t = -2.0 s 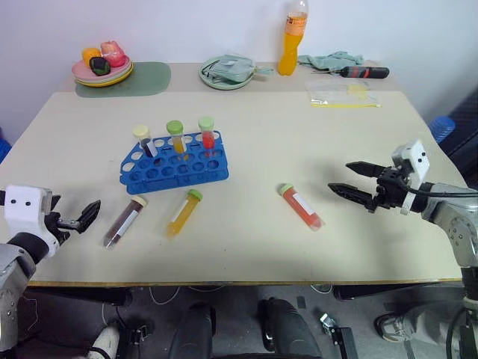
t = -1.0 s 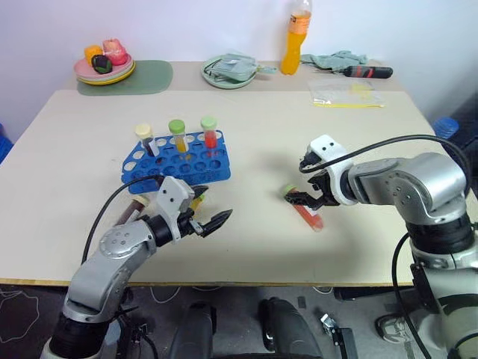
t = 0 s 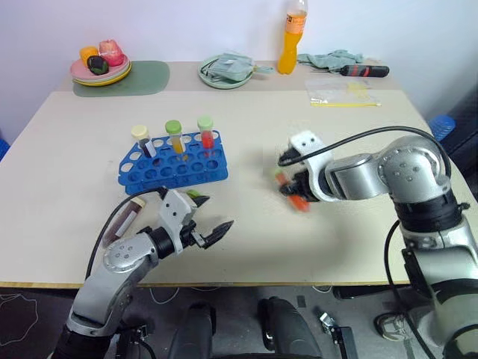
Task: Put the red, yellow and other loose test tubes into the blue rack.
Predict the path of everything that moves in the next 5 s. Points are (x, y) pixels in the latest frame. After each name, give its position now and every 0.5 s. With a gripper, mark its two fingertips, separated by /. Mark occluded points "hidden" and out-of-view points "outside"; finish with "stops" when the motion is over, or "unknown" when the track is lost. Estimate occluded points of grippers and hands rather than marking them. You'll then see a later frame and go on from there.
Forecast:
red test tube with green cap: (292, 190) (199, 129) (202, 140) (203, 143) (208, 159) (212, 156) (209, 157) (208, 157) (212, 156) stops
yellow test tube with green cap: (184, 213) (181, 214) (179, 215) (179, 215) (179, 215) (184, 212) (182, 213) (180, 215) (163, 168) (167, 141) (182, 144)
left gripper: (210, 197)/(234, 220) (143, 177)/(176, 188) (142, 171)/(177, 180) (150, 172)/(184, 183) (152, 176)/(186, 186) (157, 188)/(187, 195) (162, 194)/(187, 203) (167, 210)/(187, 222) (155, 163)/(172, 167) (161, 137)/(175, 136) (174, 137)/(189, 138)
right gripper: (279, 190)/(294, 179) (184, 124)/(205, 117) (191, 137)/(208, 130) (191, 141)/(207, 133) (187, 144)/(213, 126) (202, 145)/(228, 119) (220, 173)/(237, 140) (223, 200)/(234, 161) (224, 200)/(237, 165) (225, 198)/(241, 167) (229, 194)/(247, 165)

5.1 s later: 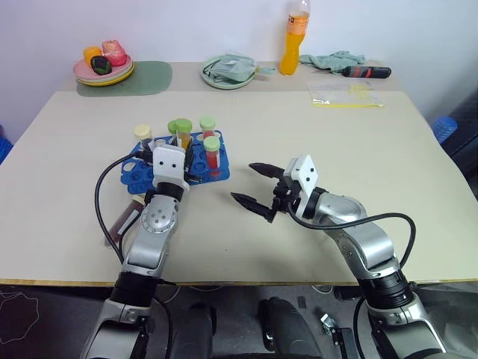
yellow test tube with green cap: (185, 144) (186, 145) (185, 148) (184, 151) (181, 159) (180, 161) (177, 162) (179, 161) stops
dark brown test tube with cream cap: (125, 221) (125, 221) (125, 221) (125, 221) (125, 221) (124, 222) (117, 217) (102, 183) (87, 150) (138, 144) (150, 151)
left gripper: (177, 138)/(192, 138) (178, 138)/(193, 138) (177, 141)/(195, 143) (174, 144)/(196, 146) (152, 136)/(190, 138) (96, 119)/(136, 125) (92, 196)/(119, 208) (84, 168)/(110, 175) (77, 140)/(102, 143) (127, 136)/(148, 137) (140, 141)/(159, 143)
right gripper: (230, 193)/(249, 165) (229, 191)/(249, 163) (229, 191)/(247, 163) (228, 191)/(246, 162) (228, 191)/(246, 162) (230, 193)/(247, 164) (230, 199)/(245, 169) (231, 210)/(243, 177) (232, 221)/(241, 186) (223, 216)/(234, 182) (223, 211)/(236, 178)

